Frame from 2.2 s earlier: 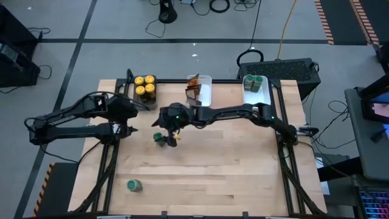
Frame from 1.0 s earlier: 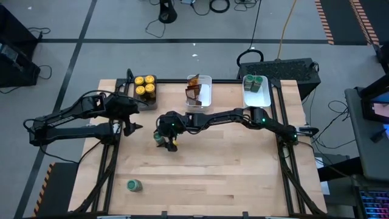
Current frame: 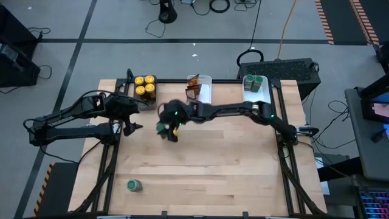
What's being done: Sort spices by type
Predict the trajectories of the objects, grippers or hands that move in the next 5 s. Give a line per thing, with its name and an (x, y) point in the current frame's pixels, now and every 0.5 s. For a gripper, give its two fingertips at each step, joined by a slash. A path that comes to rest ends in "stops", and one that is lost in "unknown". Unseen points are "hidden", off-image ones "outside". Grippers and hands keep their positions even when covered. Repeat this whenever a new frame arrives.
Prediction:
green-capped spice jar: (162, 130) (187, 94) (230, 92) (247, 83) (247, 83) (247, 87) (247, 90) hidden hidden (247, 92) (247, 92)
robot's left gripper: (140, 113)/(143, 127) (144, 111)/(147, 125) (150, 104)/(154, 117) (153, 96)/(160, 106) (158, 100)/(164, 110) (159, 103)/(164, 113) (159, 103)/(164, 114) (160, 106)/(164, 117) (160, 107)/(164, 118) (161, 124)/(159, 136) (148, 136)/(147, 148)
robot's right gripper: (157, 132)/(157, 125) (181, 96)/(182, 89) (224, 90)/(227, 85) (245, 83)/(251, 80) (251, 79)/(258, 79) (248, 83)/(255, 84) (246, 84)/(253, 85) (244, 84)/(253, 85) (242, 82)/(251, 82) (209, 100)/(214, 94) (206, 111)/(209, 103)

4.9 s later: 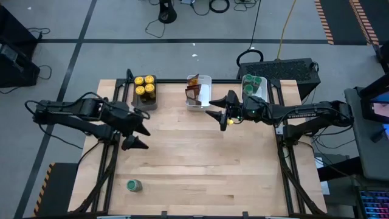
green-capped spice jar: (134, 186) (134, 186) (134, 186) (134, 186) (134, 186) (134, 186) (134, 186) (135, 186) (135, 183) (136, 178) (141, 170)
robot's left gripper: (152, 135)/(150, 148) (140, 148)/(141, 162) (134, 155)/(130, 171) (131, 163)/(126, 180) (130, 167)/(126, 185) (129, 175)/(124, 193) (135, 179)/(129, 197) (137, 178)/(134, 196) (136, 180)/(134, 193) (134, 179)/(133, 189) (140, 168)/(139, 177)
robot's right gripper: (206, 111)/(209, 103) (205, 113)/(208, 104) (200, 121)/(202, 112) (186, 124)/(188, 114) (172, 137)/(172, 126) (170, 144)/(170, 133) (170, 146)/(171, 135) (170, 146)/(171, 135) (170, 146)/(171, 135) (170, 145)/(171, 134) (175, 144)/(176, 134)

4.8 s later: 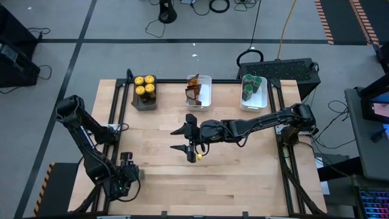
green-capped spice jar: (137, 175) (152, 159) (175, 139) (181, 137) (186, 136) (191, 134) stops
robot's left gripper: (137, 172)/(136, 181) (148, 158)/(147, 167) (171, 141)/(170, 149) (185, 126)/(185, 133) (189, 127)/(190, 135) (190, 124)/(191, 136) (170, 116)/(172, 128) (157, 116)/(162, 126) stops
robot's right gripper: (171, 145)/(171, 134) (189, 136)/(191, 126) (206, 126)/(209, 116) (199, 121)/(203, 113) (197, 121)/(200, 113) (197, 122)/(200, 115) (190, 129)/(192, 118) (186, 134)/(189, 122) (186, 136)/(189, 124) stops

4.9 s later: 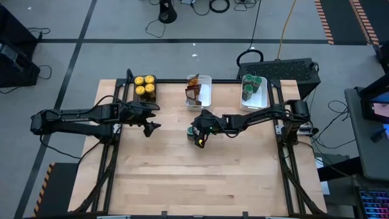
green-capped spice jar: (191, 134) (192, 130) (219, 108) (250, 92) (255, 86) (256, 88) (257, 91) (256, 94) (256, 94) hidden hidden
robot's right gripper: (188, 134)/(191, 124) (188, 130)/(190, 124) (213, 106)/(218, 100) (246, 88)/(254, 86) (257, 85)/(265, 84) (258, 88)/(266, 89) (257, 89)/(264, 91) (256, 90)/(263, 92) (255, 88)/(262, 89) (252, 89)/(260, 89) (251, 89)/(260, 90)

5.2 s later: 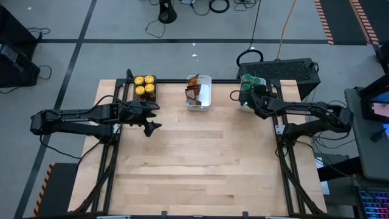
robot's right gripper: (250, 89)/(260, 90) (250, 85)/(260, 86) (234, 86)/(243, 85) (213, 108)/(221, 105) (215, 115)/(220, 115) (225, 108)/(225, 108) (234, 109)/(234, 109) (241, 111)/(241, 111) (247, 112)/(247, 112) (251, 113)/(251, 113) (252, 114)/(252, 114)

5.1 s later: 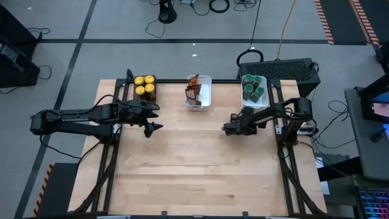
robot's left gripper: (159, 116)/(163, 126) (166, 117)/(168, 127) (159, 114)/(159, 126) (147, 113)/(148, 124) (155, 119)/(156, 128) (154, 115)/(155, 123) (148, 114)/(150, 121) (148, 113)/(149, 120) (152, 113)/(153, 122) stops
robot's right gripper: (249, 114)/(249, 114) (201, 127)/(201, 127) (180, 137)/(180, 137) (199, 121)/(199, 121) (217, 120)/(217, 120) (228, 120)/(228, 120) (231, 121)/(231, 121) (232, 121)/(232, 121) stops

